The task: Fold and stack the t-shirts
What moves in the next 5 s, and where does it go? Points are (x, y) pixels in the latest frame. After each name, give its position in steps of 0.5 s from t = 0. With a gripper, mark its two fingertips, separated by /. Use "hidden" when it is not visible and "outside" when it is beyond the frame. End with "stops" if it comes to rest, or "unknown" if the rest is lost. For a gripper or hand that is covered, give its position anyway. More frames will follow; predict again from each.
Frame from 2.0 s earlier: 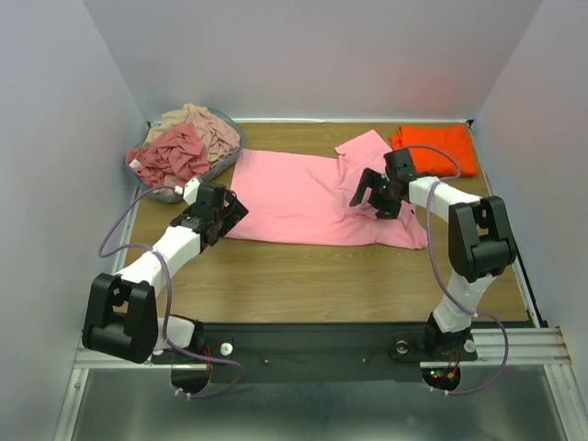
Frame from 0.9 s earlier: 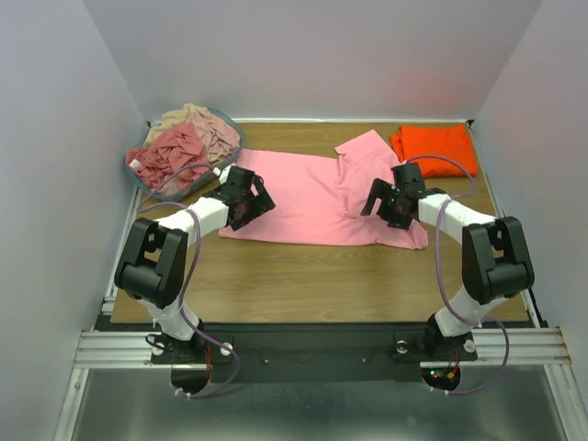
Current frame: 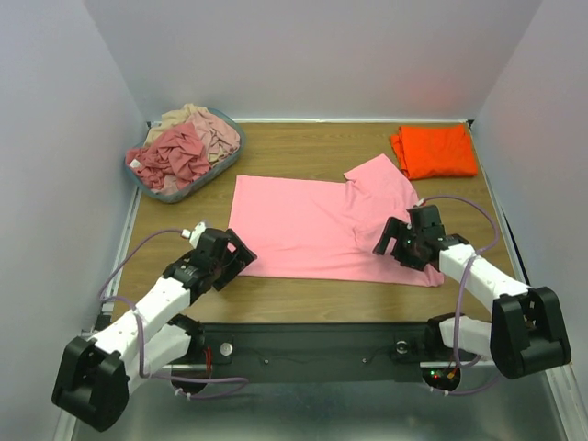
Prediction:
robot's left gripper: (233, 274)/(255, 255) (225, 227)/(250, 208) (231, 173)/(257, 159) (237, 177)/(256, 168) (239, 181)/(255, 174) (243, 180)/(249, 177) (247, 180)/(247, 180) (249, 181)/(249, 181) (250, 183)/(250, 183) (250, 191)/(250, 191) (248, 200)/(248, 200)
robot's right gripper: (375, 251)/(401, 262) (377, 220)/(404, 232) (377, 182)/(404, 194) (374, 188)/(401, 199) (374, 191)/(401, 202) (375, 176)/(402, 186) (369, 146)/(396, 152) (369, 152)/(389, 154) (382, 159)/(385, 160) (394, 165)/(394, 165) (397, 194)/(397, 194)

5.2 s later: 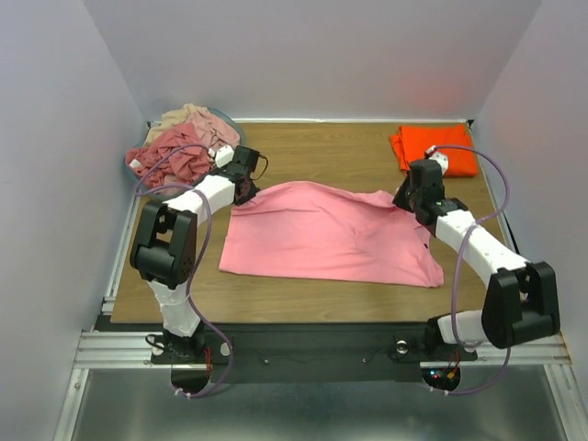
pink t-shirt: (331, 235) (330, 238) (330, 242) (329, 243) (329, 243) (330, 246) (330, 246) (330, 246) (326, 248) (321, 251) (316, 254)
robot's left gripper: (247, 196)/(247, 196) (242, 186)/(242, 186) (237, 188)/(237, 188) (234, 188)/(234, 188) (236, 184)/(236, 184) (232, 215)/(232, 215) (218, 225)/(241, 211) (228, 212)/(255, 198) (238, 222)/(264, 209) (231, 223)/(256, 210) (226, 227)/(251, 214)
robot's right gripper: (400, 195)/(400, 195) (404, 191)/(404, 191) (411, 203)/(411, 203) (415, 212)/(415, 212) (413, 215)/(413, 215) (411, 227)/(411, 227) (391, 253)/(411, 263) (380, 235)/(408, 247) (358, 251)/(383, 258) (351, 266)/(371, 270) (340, 291)/(359, 293)

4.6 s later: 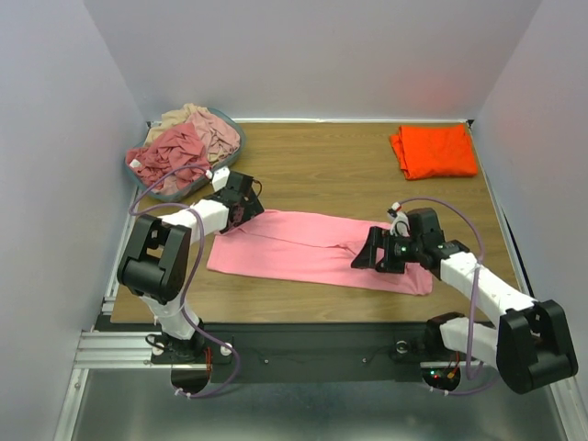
pink t-shirt: (320, 252) (316, 254) (316, 254) (315, 247) (320, 235) (323, 227) (322, 224) (322, 224) (322, 224) (322, 222) (322, 218)
robot's left gripper: (230, 224)/(255, 210) (225, 228)/(251, 214) (222, 218)/(248, 204) (235, 233)/(261, 221) (287, 271)/(312, 260) (330, 294)/(356, 284) (321, 286)/(350, 278) (283, 311)/(309, 303) (300, 312)/(303, 311) (304, 311)/(305, 310) (303, 300)/(304, 300)
robot's right gripper: (350, 266)/(370, 270) (340, 290)/(359, 291) (348, 258)/(373, 265) (366, 248)/(394, 258) (314, 171)/(339, 172) (294, 154)/(316, 151) (302, 142)/(325, 139) (354, 247)/(379, 254) (355, 282)/(377, 292) (365, 294)/(374, 298) (370, 279)/(370, 279)

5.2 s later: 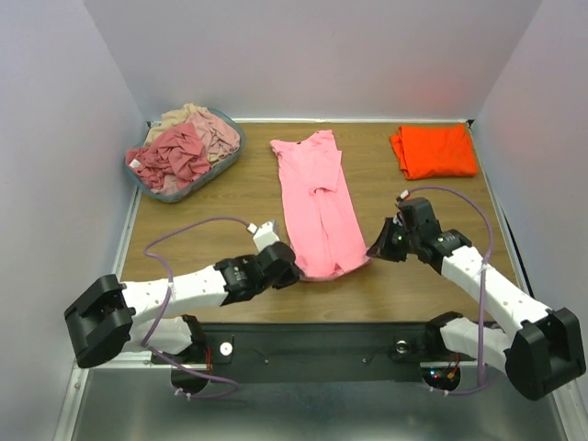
pink t-shirt: (320, 208) (318, 194) (317, 190) (316, 188) (316, 188) (316, 188) (316, 188) (316, 188) (316, 188) (317, 203) (321, 218)
robot's left gripper: (301, 271)/(302, 271) (288, 211)/(289, 211) (281, 193)/(282, 193) (274, 190)/(292, 186) (261, 225)/(288, 218) (244, 254)/(270, 243) (242, 254)/(269, 243) (265, 245)/(290, 236) (293, 237)/(297, 236) (302, 250)/(302, 250) (321, 278)/(321, 278)
robot's right gripper: (367, 254)/(367, 254) (354, 199)/(354, 199) (351, 188)/(351, 188) (337, 181)/(361, 189) (313, 202)/(337, 207) (297, 195)/(321, 198) (301, 161)/(327, 161) (347, 207)/(373, 213) (354, 227)/(365, 230) (361, 237)/(361, 237) (380, 235)/(380, 235)

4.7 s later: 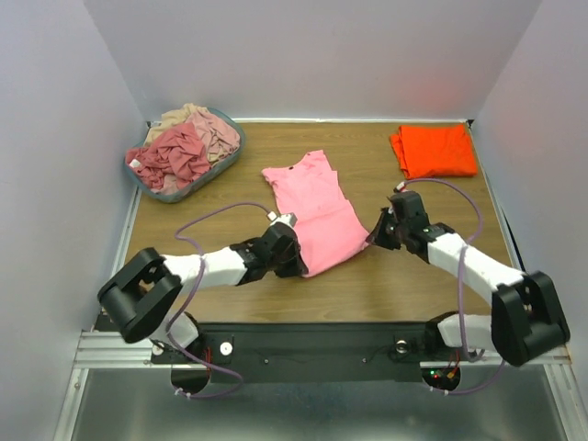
pink t-shirt: (317, 214) (323, 220) (324, 221) (320, 216) (314, 211) (311, 208) (312, 211) (317, 225) (322, 242) stops
robot's left gripper: (307, 268)/(307, 268) (320, 275)/(320, 275) (302, 241)/(302, 241) (285, 217)/(285, 217) (273, 203)/(274, 202) (261, 198)/(286, 186) (276, 207)/(300, 197) (282, 217)/(306, 209) (271, 215)/(298, 207) (230, 242)/(257, 228) (229, 254)/(256, 240)
robot's right gripper: (369, 240)/(369, 240) (381, 230)/(381, 230) (374, 197)/(374, 197) (356, 178)/(356, 178) (341, 169)/(341, 169) (322, 167)/(348, 173) (321, 214)/(343, 223) (328, 248)/(350, 255) (339, 243)/(363, 250) (343, 236)/(368, 240) (343, 240)/(363, 242)

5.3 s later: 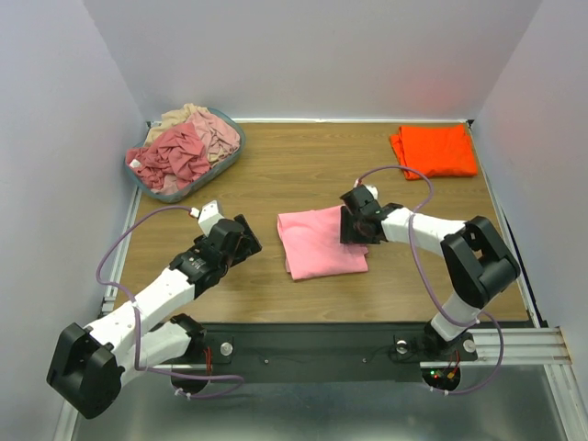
pink t-shirt: (322, 242) (313, 238) (345, 210) (371, 185) (388, 164) (405, 142) (415, 134) (425, 133) (432, 138) (435, 144) (435, 144)
robot's left gripper: (230, 253)/(256, 239) (229, 253)/(255, 239) (223, 253)/(249, 238) (221, 257)/(248, 242) (217, 258)/(243, 242) (216, 258)/(242, 242) (215, 259)/(242, 243) (215, 260)/(242, 244) (216, 256)/(243, 240) (217, 249)/(244, 233) (217, 245)/(244, 229)
robot's right gripper: (342, 241)/(361, 242) (338, 234)/(342, 234) (355, 211)/(358, 210) (403, 160)/(406, 160) (419, 135)/(422, 134) (427, 116)/(430, 115) (433, 108)/(436, 107) (444, 108)/(447, 107) (457, 115)/(460, 115) (445, 124)/(474, 122) (428, 113)/(459, 120)

